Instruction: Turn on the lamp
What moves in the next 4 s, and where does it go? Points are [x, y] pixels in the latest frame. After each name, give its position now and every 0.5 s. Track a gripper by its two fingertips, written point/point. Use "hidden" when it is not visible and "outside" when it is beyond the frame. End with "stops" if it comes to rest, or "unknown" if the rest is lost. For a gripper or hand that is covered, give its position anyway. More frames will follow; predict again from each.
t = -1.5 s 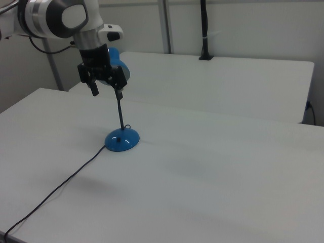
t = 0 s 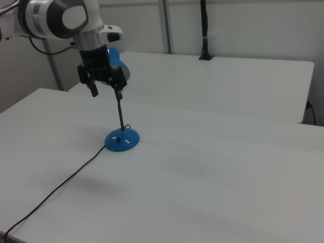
gripper: [120, 100]/[97, 96] [119, 111]/[94, 112] [118, 129]/[108, 129] [115, 133]/[115, 133] [118, 135]/[117, 135] [119, 138]/[119, 138] [119, 138]/[119, 138] [110, 142]/[109, 142] [99, 138]/[89, 136]

